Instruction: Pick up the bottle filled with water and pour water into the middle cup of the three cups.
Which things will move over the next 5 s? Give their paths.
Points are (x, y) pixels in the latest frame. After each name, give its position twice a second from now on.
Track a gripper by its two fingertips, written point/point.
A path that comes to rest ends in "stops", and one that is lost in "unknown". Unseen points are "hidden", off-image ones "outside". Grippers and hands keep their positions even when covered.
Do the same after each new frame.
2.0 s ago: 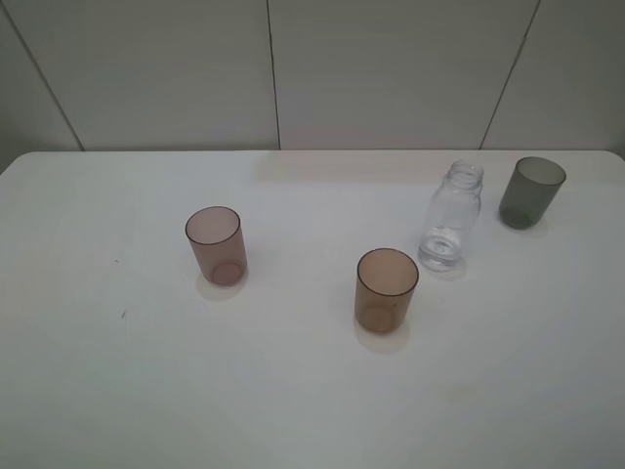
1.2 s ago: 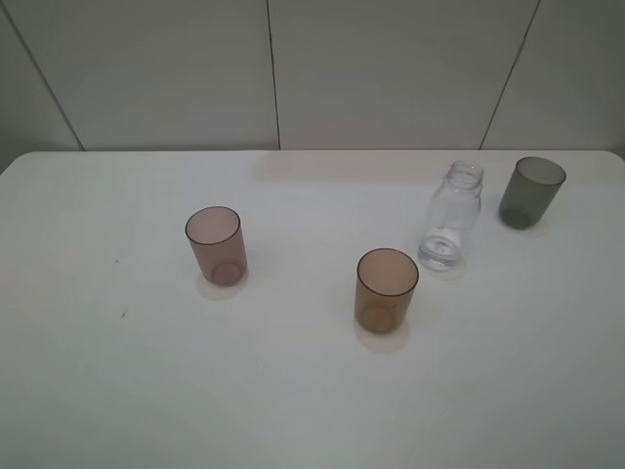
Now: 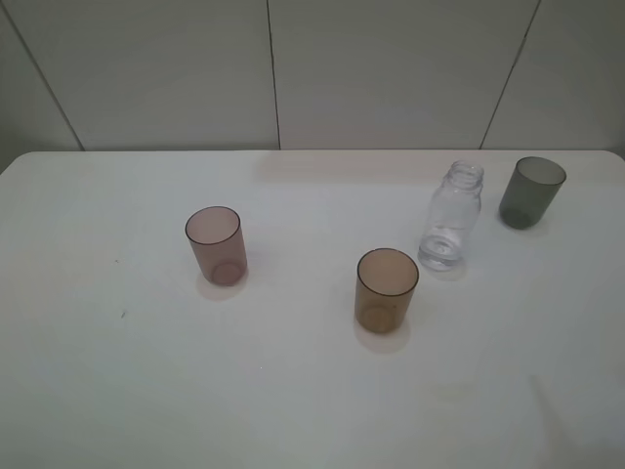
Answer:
clear plastic bottle: (450, 217) (450, 217) (450, 217) (450, 217) (450, 217) (450, 217) (451, 217) (453, 217) (459, 215) (475, 210) (506, 197)
black robot gripper: outside (526, 149)/(598, 135) (481, 194)/(561, 182) (459, 219)/(533, 207) (440, 242)/(507, 228) (425, 226)/(491, 216) (415, 212)/(479, 205) (419, 209)/(474, 205) (430, 207)/(477, 205) (444, 204)/(492, 201) (471, 200)/(525, 189)

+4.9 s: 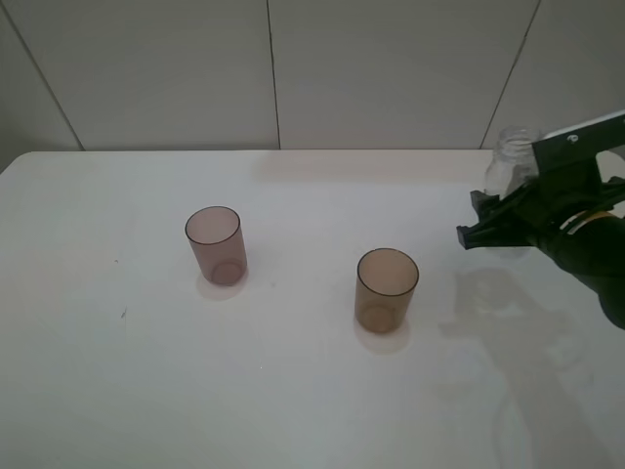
clear plastic bottle: (509, 193) (496, 206) (486, 214) (482, 208) (478, 197) (468, 198) (457, 199) (451, 201) (450, 203) (455, 201) (463, 195)
black robot gripper: (475, 193)/(529, 187) (461, 219)/(512, 196) (450, 237)/(496, 199) (446, 234)/(482, 186) (449, 224)/(469, 170) (447, 223)/(460, 169) (445, 223)/(451, 168) (444, 225)/(440, 172) (445, 227)/(434, 177) (451, 225)/(437, 175) (461, 219)/(444, 169)

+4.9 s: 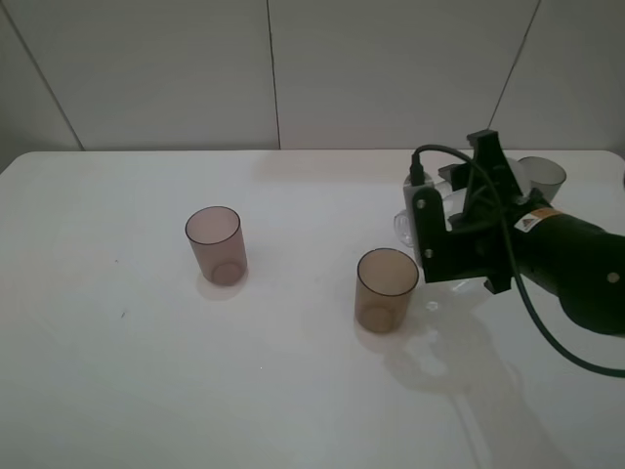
clear plastic bottle: (462, 197) (468, 187) (467, 177) (472, 183) (471, 180) (461, 184) (455, 188) (458, 186) (458, 181) (451, 170) (449, 156)
black robot gripper: (459, 222)/(442, 172) (467, 210)/(447, 160) (465, 197)/(443, 148) (469, 200)/(447, 152) (469, 197)/(445, 150) (459, 198)/(433, 152) (454, 200)/(425, 156) (457, 197)/(428, 155) (455, 196)/(432, 152) (441, 197)/(439, 144) (422, 188)/(447, 131)

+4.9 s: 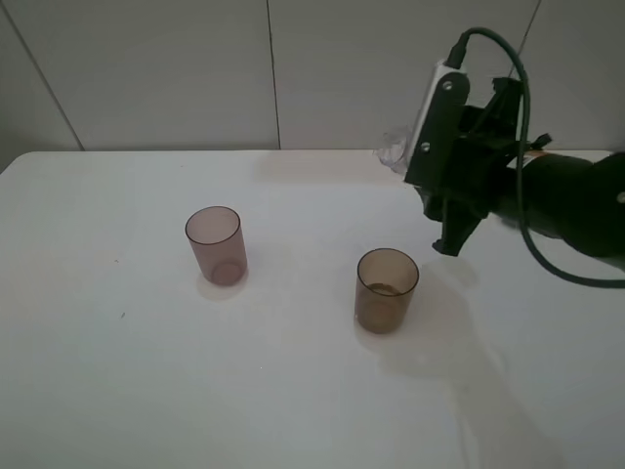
clear plastic bottle: (448, 159) (451, 138) (438, 138) (410, 168) (407, 184) (408, 187) stops
black robot gripper: (423, 193)/(444, 134) (419, 158)/(463, 119) (404, 142)/(452, 125) (382, 169)/(426, 157) (377, 182)/(420, 169) (381, 153)/(431, 138) (384, 124)/(443, 107) outside outside outside outside

